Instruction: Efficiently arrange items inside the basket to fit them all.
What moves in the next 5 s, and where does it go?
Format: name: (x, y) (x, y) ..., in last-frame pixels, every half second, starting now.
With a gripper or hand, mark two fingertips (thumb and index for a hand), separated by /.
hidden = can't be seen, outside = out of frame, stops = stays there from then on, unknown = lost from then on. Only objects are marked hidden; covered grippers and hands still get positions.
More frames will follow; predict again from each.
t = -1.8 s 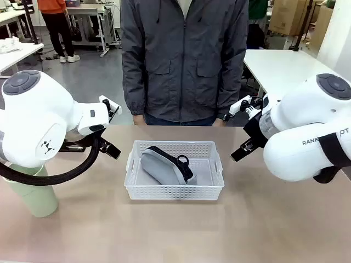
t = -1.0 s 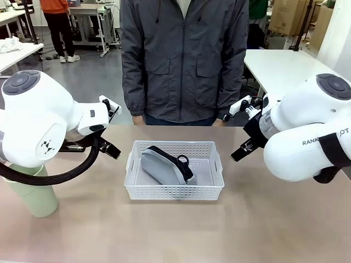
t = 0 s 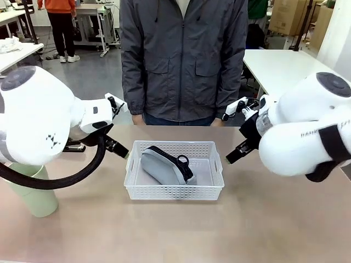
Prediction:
gray pouch with black zipper: (167, 167) (167, 167) (167, 167) (180, 166) (193, 166) (200, 165) stops
hand on the left: (146, 129)/(143, 137) (152, 126)/(149, 134) (154, 131)/(151, 140) (170, 135)/(167, 144) (187, 138)/(182, 147) (190, 138)/(184, 147) (170, 132)/(165, 141) (151, 127)/(147, 135) (127, 128)/(124, 136) stops
hand on the right: (209, 130)/(211, 139) (202, 125)/(206, 134) (187, 140)/(188, 145) (192, 146)/(195, 152) (196, 153)/(203, 159) (199, 153)/(206, 159) (198, 141)/(203, 148) (197, 129)/(200, 137) (193, 127)/(196, 136) stops
robot's left gripper: (122, 157)/(104, 145) (115, 123)/(103, 126) outside/(7, 98) outside outside outside stops
robot's right gripper: (249, 147)/(231, 159) (251, 134)/(246, 132) (337, 102)/outside outside outside outside outside outside outside (332, 125)/(313, 112) (328, 134)/(303, 132)

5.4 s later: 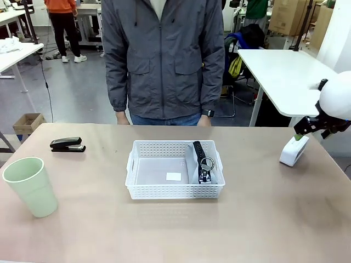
hand on the left: (131, 127)/(127, 135) (146, 127)/(142, 135) (154, 126)/(150, 135) (151, 126)/(148, 135) stops
hand on the right: (196, 129)/(199, 138) (212, 129)/(215, 138) (221, 130)/(223, 138) (219, 130)/(222, 138) (217, 130)/(219, 138) stops
robot's right gripper: (323, 138)/(298, 138) (326, 138)/(300, 139) (331, 156)/(302, 151) (320, 153)/(291, 141) (312, 156)/(287, 142) (318, 156)/(294, 145) (313, 159)/(289, 149) (315, 155)/(291, 144) (323, 137)/(297, 124) (321, 138)/(295, 125) (319, 136)/(295, 122)

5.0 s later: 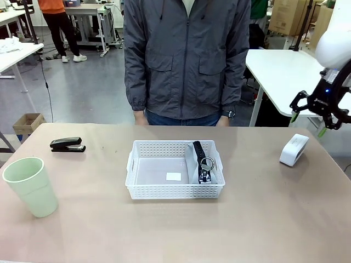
white rectangular speaker: (294, 150) (294, 150) (294, 150) (294, 150) (294, 148) (292, 144) (291, 140) (280, 121) (241, 124) (187, 140) (171, 159)
robot's right gripper: (319, 136)/(295, 122) (313, 142)/(290, 128) (309, 154)/(286, 141) (306, 159)/(283, 146) (303, 157)/(287, 148) (300, 157)/(288, 150) (298, 152)/(287, 146) (288, 122)/(275, 118) (239, 127)/(237, 127) (192, 140)/(180, 143) (173, 163)/(162, 169)

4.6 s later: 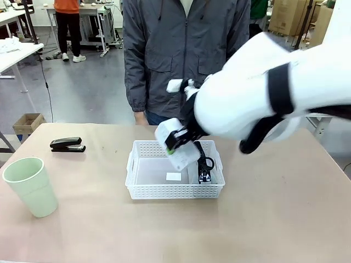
white rectangular speaker: (177, 144) (169, 163) (169, 166) (168, 168) (166, 168) (166, 168) (168, 168) (174, 167) (179, 167) (182, 167) (183, 167)
hand on the left: (149, 127)/(146, 136) (148, 127)/(145, 136) (147, 128)/(144, 136) (147, 128)/(143, 136) (146, 127)/(142, 136) (154, 120)/(152, 128) (163, 121)/(161, 130) (168, 137)/(167, 150) (169, 138)/(169, 152) (165, 115)/(168, 125) (150, 119)/(149, 127)
hand on the right: outside outside outside outside outside outside (186, 115)/(187, 128) (171, 133)/(176, 152) (166, 135)/(172, 155) (177, 111)/(176, 123) (195, 118)/(195, 127)
robot's right gripper: (183, 145)/(171, 148) (173, 165)/(163, 171) (175, 167)/(165, 175) (174, 164)/(162, 173) (178, 161)/(160, 173) (195, 141)/(171, 148) (263, 122)/(236, 113) (310, 135)/(298, 114) (311, 130)/(314, 104) stops

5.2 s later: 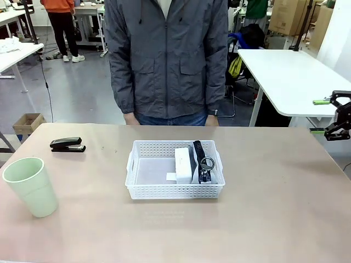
hand on the left: (140, 127)/(137, 136) (126, 127)/(123, 136) (128, 129)/(124, 138) (134, 128)/(130, 137) (144, 127)/(140, 136) (148, 127)/(145, 136) stops
hand on the right: (204, 129)/(207, 138) (194, 127)/(196, 136) (196, 129)/(199, 138) (201, 129)/(203, 137) (208, 130)/(211, 138) (212, 129)/(214, 138) stops
robot's left gripper: outside outside outside outside outside (27, 116)/(9, 120) (39, 129)/(16, 130) (54, 142)/(31, 141) (62, 137)/(39, 137) (63, 139)/(40, 139) (59, 146)/(52, 134)

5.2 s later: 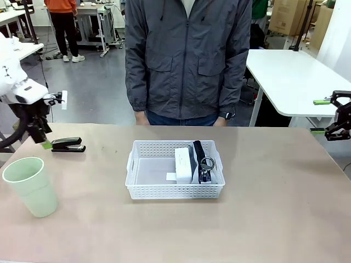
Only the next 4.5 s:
black stapler: (68, 145) (68, 145) (68, 145) (68, 145) (68, 145) (68, 145) (68, 145) (68, 145) (66, 141) (59, 133)
robot's left gripper: (47, 148)/(50, 133) (47, 145)/(62, 127) (47, 145)/(62, 128) (51, 149)/(65, 132) (65, 151)/(76, 135) (65, 155)/(76, 141) (65, 156)/(76, 143) (68, 153)/(76, 143) (71, 151)/(75, 145) (69, 149)/(73, 144)

